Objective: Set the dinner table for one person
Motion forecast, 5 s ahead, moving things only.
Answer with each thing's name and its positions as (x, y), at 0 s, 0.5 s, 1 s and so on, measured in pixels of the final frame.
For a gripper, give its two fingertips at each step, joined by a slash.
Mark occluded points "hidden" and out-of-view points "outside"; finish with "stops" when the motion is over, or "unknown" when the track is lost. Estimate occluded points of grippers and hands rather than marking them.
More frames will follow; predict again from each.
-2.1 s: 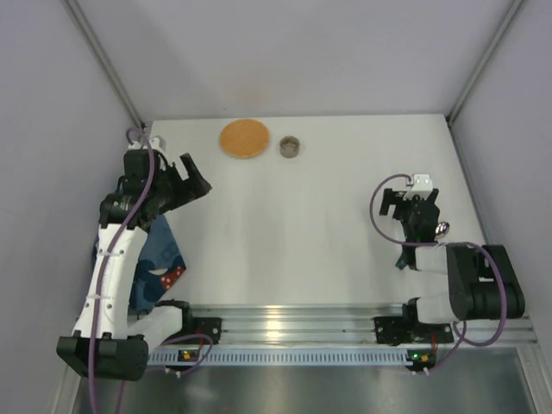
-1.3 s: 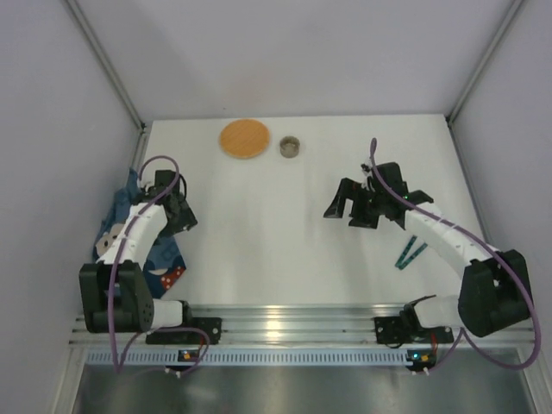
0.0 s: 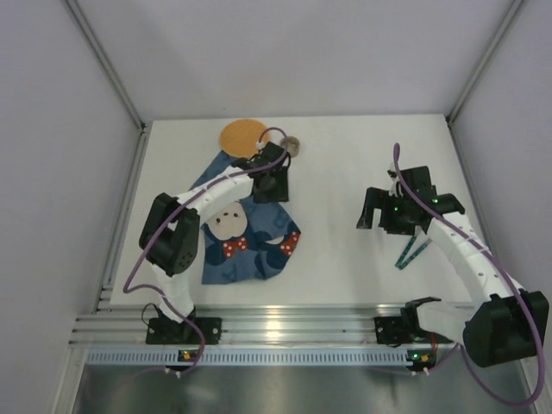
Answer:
blue cartoon placemat: (244, 224) (247, 224) (248, 224) (247, 224) (242, 224) (236, 229) (235, 228) (231, 225) (227, 223) (226, 223) (229, 220)
robot's left gripper: (267, 201)/(283, 200) (246, 201)/(277, 197) (208, 268)/(234, 254) (225, 273)/(225, 273) (212, 263)/(212, 263) (199, 271)/(199, 271) stops
robot's right gripper: (359, 225)/(388, 230) (336, 220)/(364, 220) (281, 208)/(307, 202) (272, 215)/(297, 209) (256, 240)/(281, 228) (259, 247)/(283, 234) (246, 261)/(266, 244) (253, 246)/(261, 240) (243, 244)/(257, 232) (244, 239)/(250, 234) (253, 232)/(260, 228)

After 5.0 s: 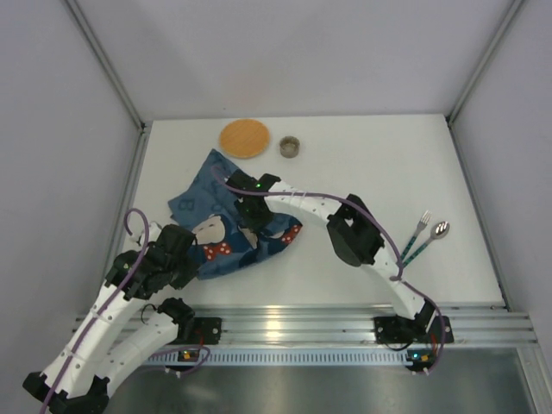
blue cartoon placemat: (229, 220) (234, 216) (236, 217) (254, 220) (290, 223) (294, 207) (292, 183) (291, 223) (291, 235) stops
robot's left gripper: (196, 272)/(196, 272) (196, 272)/(196, 272) (196, 272)/(196, 272) (197, 274)/(197, 274) (205, 264)/(205, 264) (215, 234)/(215, 234) (180, 152)/(180, 152) (199, 268)/(200, 268) (197, 260)/(206, 252) (206, 256)/(214, 249) (200, 249)/(215, 239)
robot's right gripper: (255, 230)/(261, 226) (265, 223)/(266, 223) (268, 200)/(271, 199) (289, 205)/(290, 205) (373, 226)/(374, 226) (373, 231)/(373, 232) (406, 145)/(407, 145) (381, 255)/(381, 255) (373, 252)/(389, 259) (375, 238)/(393, 246) (367, 245)/(384, 252)

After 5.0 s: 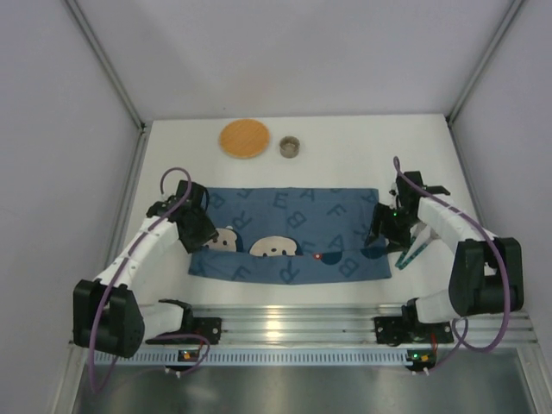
blue cartoon placemat: (291, 235) (291, 235) (288, 234) (284, 234) (280, 235) (280, 235) (280, 235) (280, 235) (277, 239) (277, 254) (277, 270)
robot's left gripper: (201, 248)/(214, 240) (207, 248)/(207, 248) (199, 253)/(199, 253) (183, 249)/(183, 249) (181, 250)/(181, 250) (181, 251)/(181, 251) (182, 252)/(182, 252) (182, 252)/(182, 252) (178, 251)/(178, 251) (177, 261)/(177, 261) (162, 272)/(181, 255)
robot's right gripper: (366, 244)/(384, 251) (365, 240)/(383, 247) (366, 239)/(383, 244) (366, 251)/(375, 254) (350, 254)/(367, 258) (352, 255)/(368, 259) (356, 259)/(371, 263) (360, 263)/(362, 264) (352, 273)/(352, 274) (367, 325)/(367, 325) (353, 341)/(380, 329)

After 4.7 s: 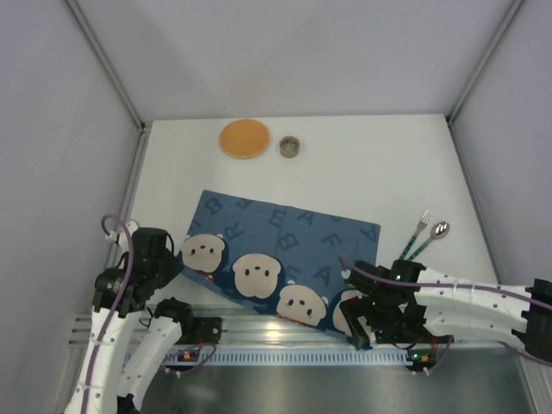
blue cartoon placemat: (279, 264) (275, 275) (275, 275) (275, 275) (277, 259) (281, 227) (280, 219) stops
round orange plate: (244, 138) (244, 138) (244, 138) (244, 138) (244, 138) (244, 138) (244, 138) (244, 138) (244, 138) (257, 134) (258, 144)
robot's left gripper: (170, 271)/(179, 263) (163, 270)/(185, 251) (191, 232)/(216, 215) (185, 224)/(201, 210) (202, 206)/(202, 206) (196, 183)/(196, 183) (183, 190)/(201, 172) (189, 162)/(203, 141) (221, 148)/(231, 130) (236, 137)/(236, 137) (233, 138)/(233, 138)
robot's right gripper: (357, 346)/(384, 335) (329, 308)/(356, 295) (352, 254)/(382, 259) (363, 252)/(374, 254) (355, 222)/(355, 222) (361, 186)/(361, 186) (351, 180)/(377, 188) (354, 196)/(381, 207) (343, 185)/(368, 197) (322, 150)/(341, 165) (293, 136)/(307, 152)

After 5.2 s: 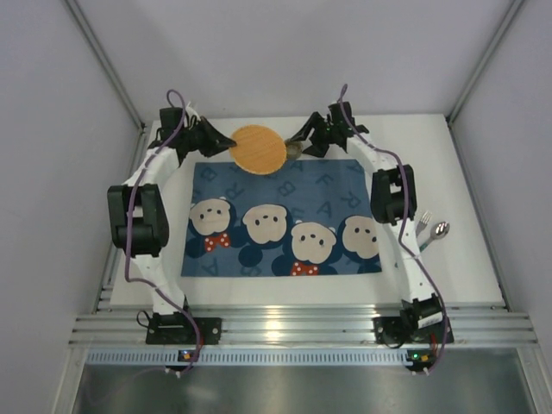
round orange plate: (258, 149) (286, 204) (291, 216) stops
small beige cup: (292, 149) (296, 147) (302, 146) (315, 140) (339, 148) (342, 176) stops
green-handled fork: (413, 239) (413, 239) (413, 239) (413, 239) (413, 239) (413, 239) (413, 239) (413, 239) (413, 239) (395, 195) (344, 165)
robot's left gripper: (235, 144)/(235, 144) (275, 201)/(275, 201) (264, 207)/(279, 197) (264, 207)/(279, 198) (264, 205)/(280, 195) (264, 205)/(280, 195) (265, 205)/(280, 195) (268, 206)/(283, 196) (259, 202)/(278, 194) (246, 186)/(269, 180) (290, 164)/(316, 170)
robot's right gripper: (291, 141)/(303, 152) (303, 151)/(310, 155) (304, 154)/(306, 155) (326, 144)/(326, 144) (345, 156)/(346, 157) (343, 180)/(359, 184) (390, 181)/(418, 195) (408, 217)/(427, 233) (405, 235)/(418, 245) (407, 218)/(408, 218) (334, 153)/(335, 153)

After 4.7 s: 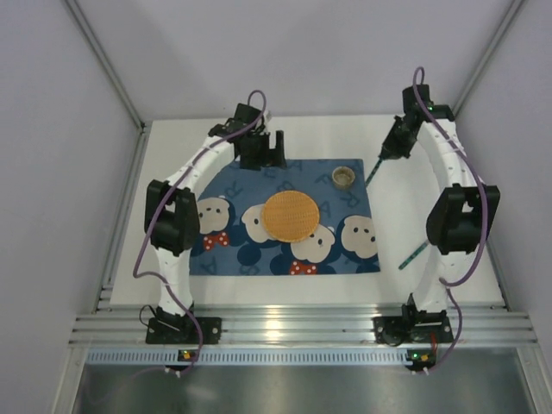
green-handled fork: (382, 158) (319, 169) (314, 171) (304, 176) (260, 202) (237, 219) stops
green-handled spoon: (424, 245) (424, 245) (424, 245) (424, 245) (424, 245) (424, 245) (424, 245) (424, 245) (424, 246) (388, 221) (346, 226)
robot's left gripper: (261, 169)/(286, 168) (295, 168)/(321, 176) (307, 185)/(310, 187) (299, 185)/(303, 186) (232, 231)/(236, 230) (237, 233)/(243, 231) (225, 227)/(247, 219) (226, 225)/(247, 217) (225, 226)/(247, 218) (225, 227)/(246, 218) (218, 226)/(241, 216)
robot's right gripper: (382, 159)/(383, 159) (314, 173)/(315, 173) (313, 174)/(313, 174) (306, 162)/(332, 177) (360, 204)/(384, 222) (363, 214)/(388, 231) (407, 221)/(434, 242) (418, 246)/(434, 258) (421, 251)/(422, 252) (407, 223)/(408, 223) (345, 229)/(346, 229)

